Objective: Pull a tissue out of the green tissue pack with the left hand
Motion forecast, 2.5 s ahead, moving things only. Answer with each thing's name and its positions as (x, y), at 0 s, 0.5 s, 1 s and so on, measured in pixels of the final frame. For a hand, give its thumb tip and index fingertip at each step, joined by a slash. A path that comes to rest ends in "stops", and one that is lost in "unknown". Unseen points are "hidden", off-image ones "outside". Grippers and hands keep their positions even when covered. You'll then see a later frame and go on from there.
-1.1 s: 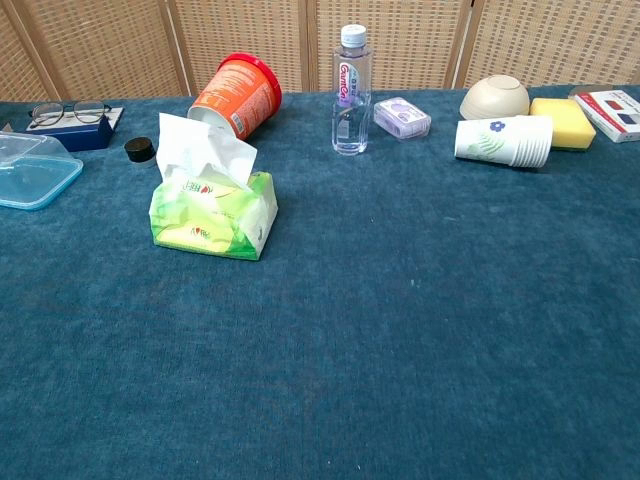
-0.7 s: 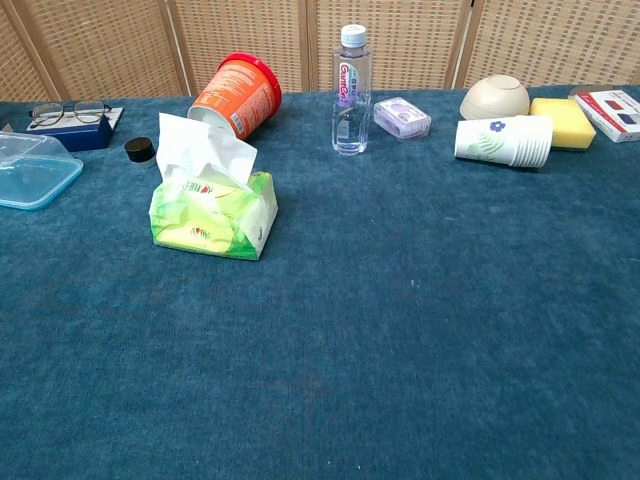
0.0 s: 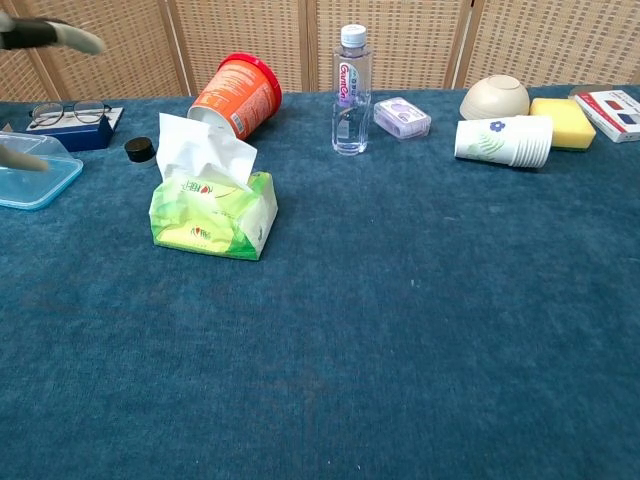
white tissue: (204, 152) (200, 154) (191, 158) (171, 115) (90, 85) (32, 234)
left robot hand: (46, 166)/(102, 48) (165, 170)/(203, 98) (204, 140)/(209, 135) (180, 89)/(184, 84) outside outside

